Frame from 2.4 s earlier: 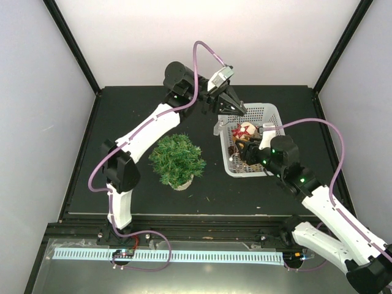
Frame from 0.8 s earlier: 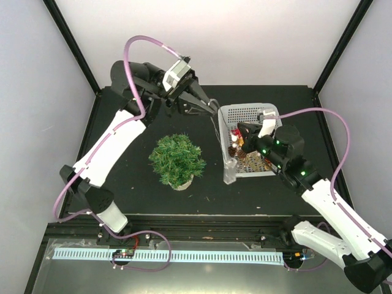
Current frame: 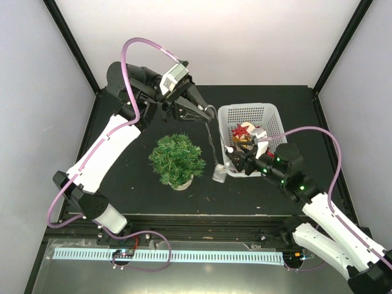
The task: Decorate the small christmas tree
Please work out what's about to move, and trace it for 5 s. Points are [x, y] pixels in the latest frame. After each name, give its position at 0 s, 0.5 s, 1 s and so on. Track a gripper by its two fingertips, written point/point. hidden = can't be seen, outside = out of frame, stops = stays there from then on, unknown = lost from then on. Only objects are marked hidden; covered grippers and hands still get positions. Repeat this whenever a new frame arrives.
string of white ball lights with battery box: [217, 156] [197, 142] [217, 155] [201, 148] [207, 155] [211, 162] [202, 163] [209, 172] [212, 161] [217, 152] [222, 154]
robot's left gripper: [213, 115]/[209, 119] [213, 115]/[209, 119] [213, 115]/[209, 119] [214, 116]/[210, 120] [200, 127]/[197, 131] [177, 142]/[175, 146] [169, 143]/[168, 147] [183, 146]/[177, 158] [195, 155]/[191, 174] [201, 151]/[199, 173] [215, 154]/[210, 174]
robot's right gripper: [226, 151]/[237, 143] [233, 151]/[245, 144] [222, 159]/[234, 151] [220, 151]/[232, 144] [229, 144]/[229, 144] [241, 116]/[241, 116] [236, 112]/[236, 112] [226, 100]/[226, 100] [215, 90]/[215, 90] [220, 75]/[220, 75] [218, 74]/[218, 74]

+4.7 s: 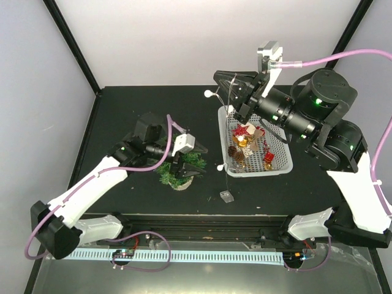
string of white ball lights with battery box: [224, 153] [219, 153] [215, 149] [213, 154] [201, 152] [190, 147] [182, 147] [178, 153] [175, 156] [171, 152] [169, 143]
robot's left gripper: [207, 152]/[204, 173] [220, 155]/[214, 176] [221, 169]/[221, 170] [199, 180]/[199, 180] [181, 187]/[181, 187] [170, 176]/[170, 176] [165, 176]/[165, 176] [162, 166]/[162, 166] [158, 159]/[158, 159] [157, 156]/[157, 156] [154, 154]/[154, 154]
robot's right gripper: [216, 75]/[216, 75] [218, 74]/[218, 74] [217, 73]/[217, 73] [222, 82]/[222, 82] [210, 88]/[210, 88] [198, 85]/[198, 85] [191, 82]/[191, 82] [191, 80]/[191, 80] [190, 81]/[190, 81] [191, 78]/[191, 78] [189, 71]/[189, 71]

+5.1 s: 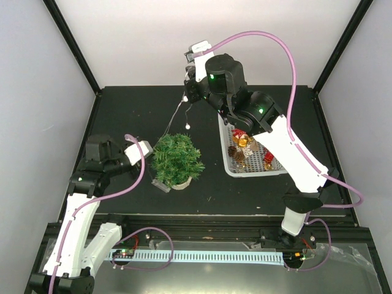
string of white ball lights with battery box: [168, 141] [168, 129] [169, 126] [172, 127] [173, 134] [174, 139] [175, 152] [174, 158] [169, 159] [173, 156] [174, 157]
robot's left gripper: [153, 154]/[153, 154] [152, 151]/[156, 157] [145, 141]/[159, 161] [142, 140]/[157, 160] [139, 135]/[155, 155] [135, 131]/[151, 149] [135, 129]/[152, 146] [136, 129]/[152, 146] [136, 129]/[152, 146] [135, 131]/[151, 148] [134, 133]/[151, 150]
robot's right gripper: [188, 69]/[188, 69] [185, 65]/[185, 65] [185, 66]/[185, 66] [204, 75]/[204, 75] [213, 87]/[213, 87] [219, 107]/[219, 107] [221, 130]/[221, 130] [212, 152]/[212, 152] [204, 169]/[204, 169] [184, 184]/[184, 184] [166, 190]/[168, 188]

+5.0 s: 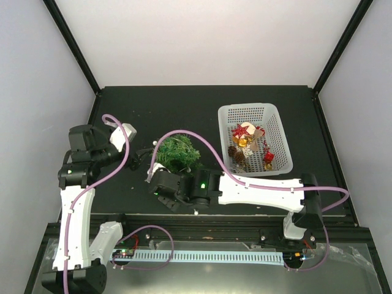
string of white ball lights with battery box: [174, 157] [174, 160] [175, 170] [172, 181] [172, 177] [172, 176] [174, 170] [173, 171] [172, 171] [172, 169] [172, 166]
robot's left gripper: [134, 133]/[151, 150] [131, 132]/[149, 149] [132, 137]/[148, 156] [133, 147]/[149, 167] [123, 142]/[145, 159] [121, 148]/[144, 165] [120, 150]/[144, 168] [119, 151]/[144, 168] [126, 154]/[148, 174] [142, 165]/[152, 187] [147, 171]/[153, 189]
robot's right gripper: [165, 190]/[166, 188] [152, 194]/[159, 184] [154, 186]/[162, 176] [184, 186]/[193, 176] [183, 222]/[191, 213] [171, 224]/[180, 215] [161, 219]/[167, 214] [166, 214]/[166, 214] [165, 205]/[165, 205] [168, 196]/[168, 196] [168, 181]/[168, 181]

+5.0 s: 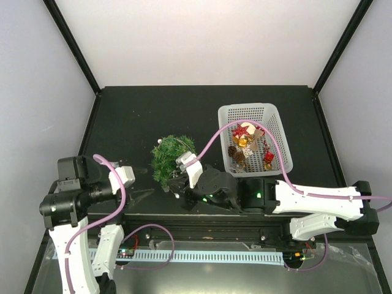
string of white ball lights with battery box: [172, 167] [171, 163] [169, 163] [168, 167] [167, 170] [165, 172] [165, 172] [165, 168] [165, 163] [167, 161] [169, 159]
robot's left gripper: [147, 170]/[153, 189] [157, 176]/[157, 187] [162, 179]/[162, 187] [159, 183]/[159, 183] [151, 183]/[151, 183] [137, 183]/[137, 183] [121, 174]/[121, 174] [122, 134]/[122, 134] [129, 116]/[129, 116] [151, 116]/[151, 116] [169, 109]/[169, 109]
robot's right gripper: [169, 182]/[169, 182] [164, 177]/[164, 177] [161, 179]/[161, 179] [158, 180]/[161, 177] [155, 186]/[168, 174] [177, 176]/[191, 162] [186, 170]/[202, 158] [192, 166]/[208, 155] [200, 161]/[216, 151] [203, 149]/[219, 142] [201, 134]/[213, 130]

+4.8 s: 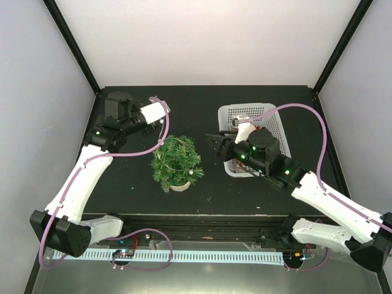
string of white ball lights with battery box: [168, 161] [171, 156] [172, 156] [172, 156] [173, 156] [175, 158] [175, 161] [175, 164] stops
robot's left gripper: [161, 111]/[161, 111] [177, 111]/[177, 111] [182, 115]/[182, 115] [182, 117]/[182, 117] [179, 112]/[181, 119] [163, 96]/[177, 116] [136, 83]/[158, 102] [123, 93]/[148, 113] [123, 105]/[147, 124] [121, 126]/[139, 135] [132, 138]/[144, 146]
robot's right gripper: [205, 137]/[220, 133] [191, 135]/[203, 129] [181, 126]/[193, 119] [184, 120]/[185, 120] [191, 124]/[191, 124] [198, 138]/[198, 138] [205, 157]/[205, 156] [203, 162]/[209, 159] [214, 153]/[225, 149] [241, 132]/[253, 133] [245, 131]/[254, 135]

